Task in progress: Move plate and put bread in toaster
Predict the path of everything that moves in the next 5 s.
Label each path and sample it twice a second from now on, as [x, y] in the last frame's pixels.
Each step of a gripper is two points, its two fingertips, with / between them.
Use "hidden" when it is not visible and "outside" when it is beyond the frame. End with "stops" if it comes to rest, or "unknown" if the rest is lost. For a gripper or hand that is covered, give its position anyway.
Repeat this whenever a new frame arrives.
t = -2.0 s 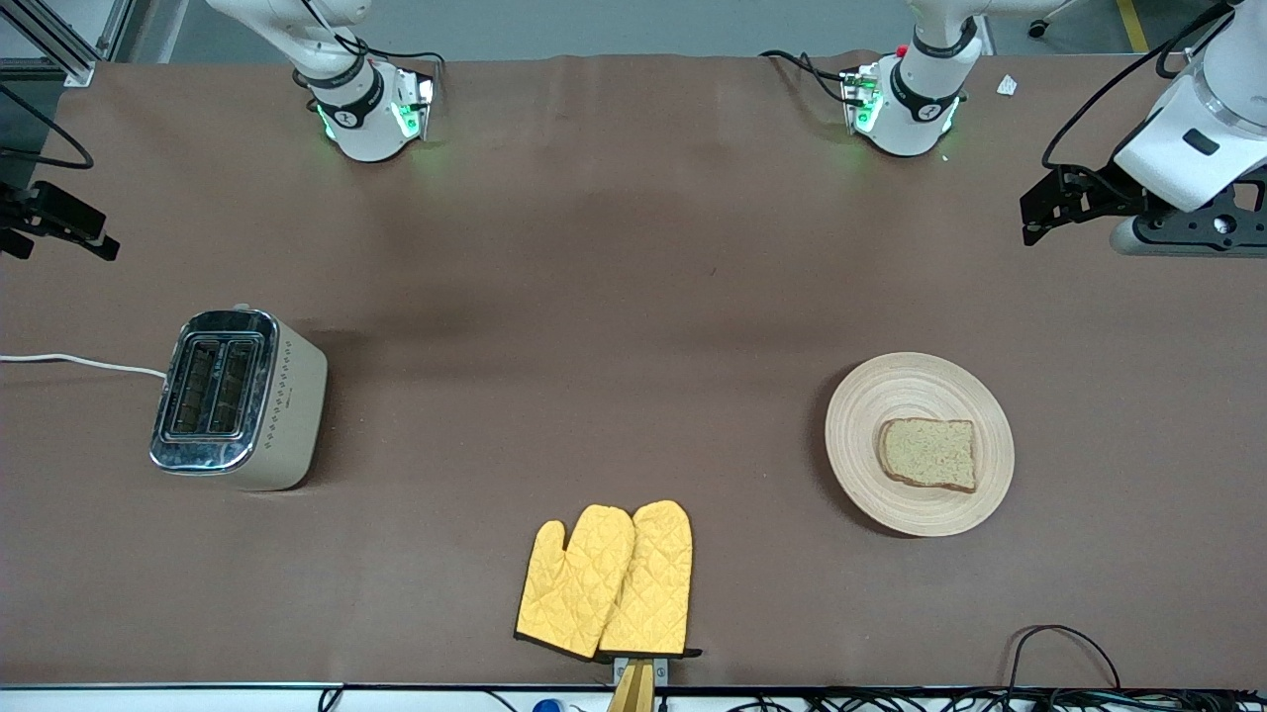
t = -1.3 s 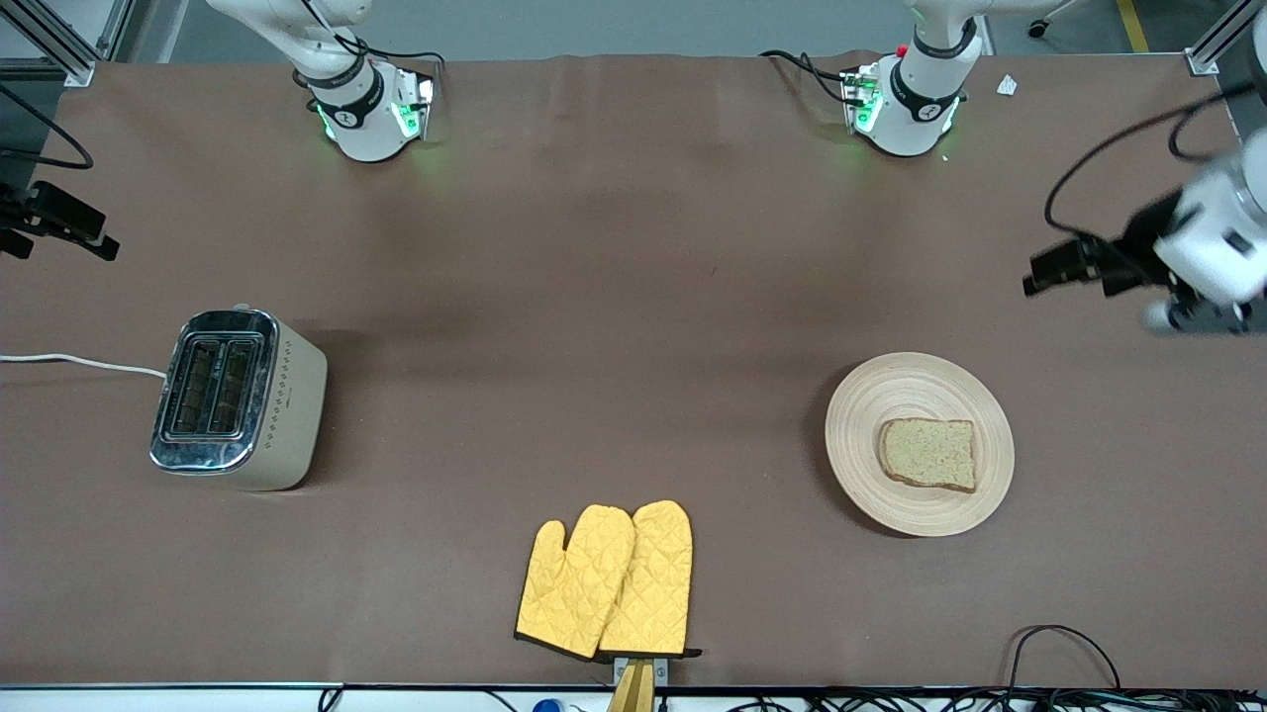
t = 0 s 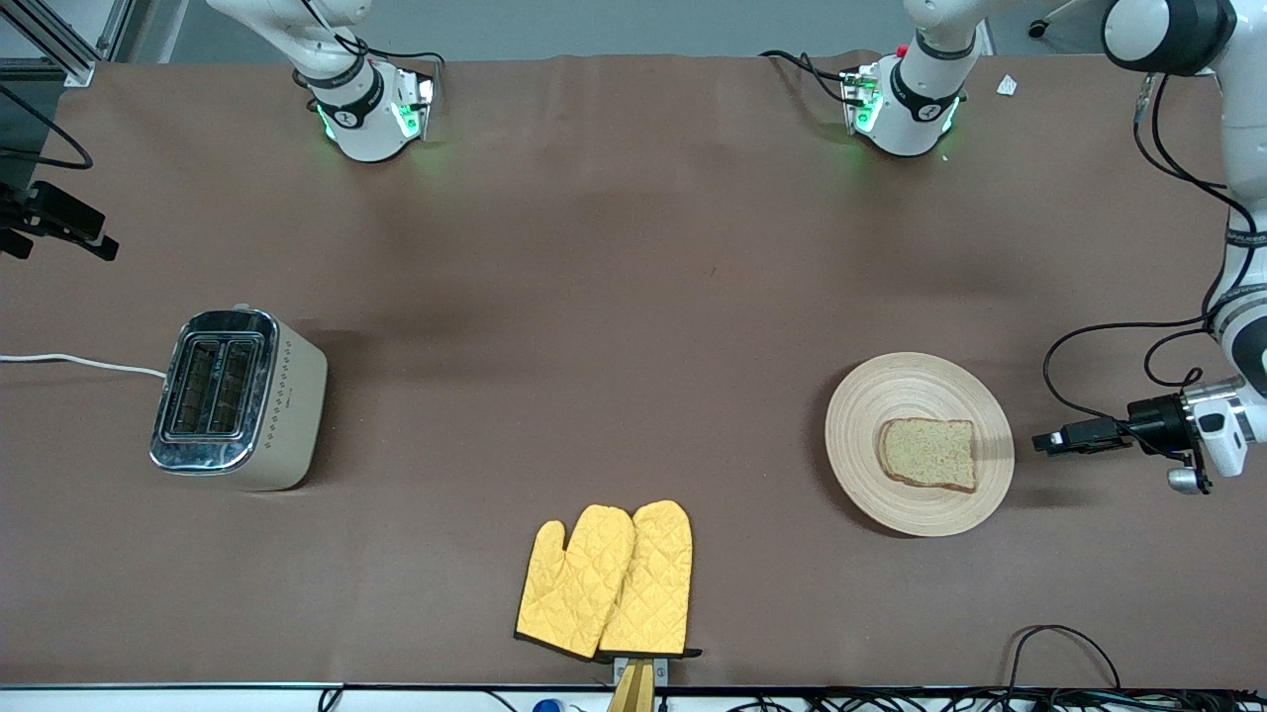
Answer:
round wooden plate: [919, 443] [919, 443] [918, 443] [884, 440] [779, 448] [657, 429] [593, 408] [581, 398] stops
slice of bread: [928, 453] [928, 453] [927, 453] [894, 451] [789, 460] [668, 440] [606, 419] [595, 409] stops
robot's left gripper: [1036, 445]/[1048, 451] [1013, 446]/[1020, 452] [988, 446]/[992, 448] [958, 450]/[959, 451] [853, 464]/[854, 466] [720, 441]/[722, 442] [657, 418]/[659, 420] [642, 406]/[646, 409] [678, 449]/[704, 454] [739, 483]/[779, 484] [837, 444]/[898, 446]
robot's right gripper: [31, 251]/[112, 253] [31, 251]/[112, 253] [31, 251]/[112, 253] [31, 251]/[112, 253] [31, 251]/[112, 253] [31, 251]/[112, 253] [31, 251]/[112, 253] [31, 252]/[111, 254] [66, 259]/[149, 254] [237, 335]/[312, 329] [425, 405]/[481, 411]

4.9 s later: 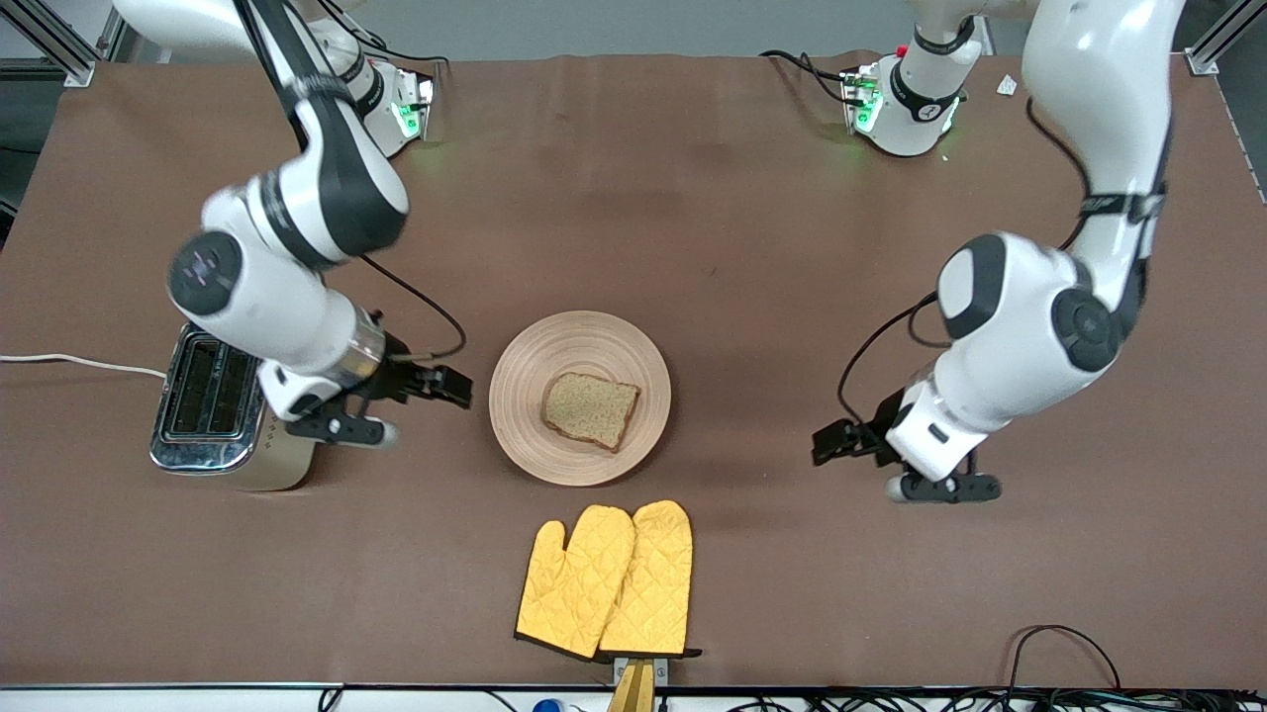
slice of bread: [590, 409] [590, 409] [590, 409] [590, 411] [580, 414] [541, 415] hidden [176, 360] [135, 358] [164, 368] hidden
robot's left gripper: [819, 457]/[876, 458] [971, 358]/[1047, 357] [1057, 274]/[1146, 272] [1083, 230]/[1168, 228] [1076, 227]/[1160, 226] [1081, 231]/[1165, 229] [1081, 236]/[1166, 234] [1082, 238]/[1166, 236] stops
robot's right gripper: [406, 397]/[465, 402] [485, 424]/[535, 435] [524, 410]/[568, 423] [537, 412]/[556, 418] [547, 413]/[550, 414] [476, 409]/[479, 410] [308, 390]/[313, 390] [183, 381]/[188, 381] [119, 382]/[124, 381] [154, 392]/[158, 392] [185, 394]/[201, 395]

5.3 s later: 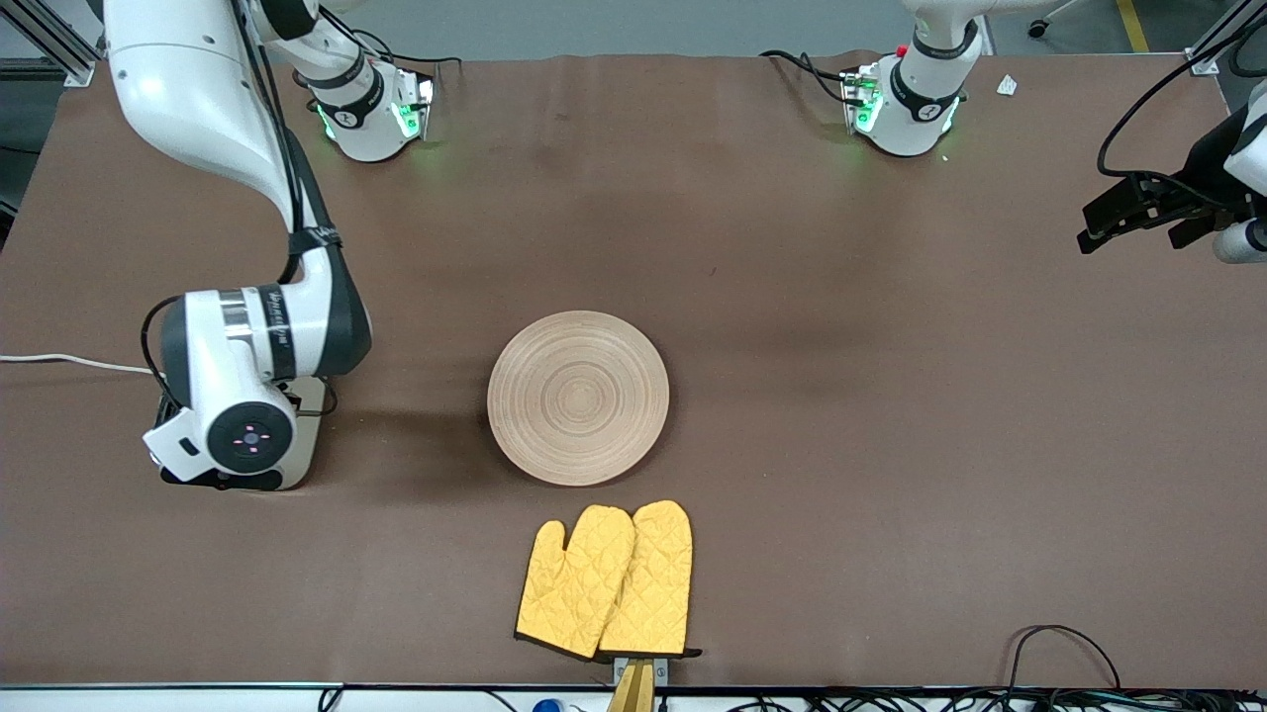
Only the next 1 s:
robot's right gripper: [202, 386]/[255, 393] [186, 372]/[262, 383] [86, 330]/[163, 335]

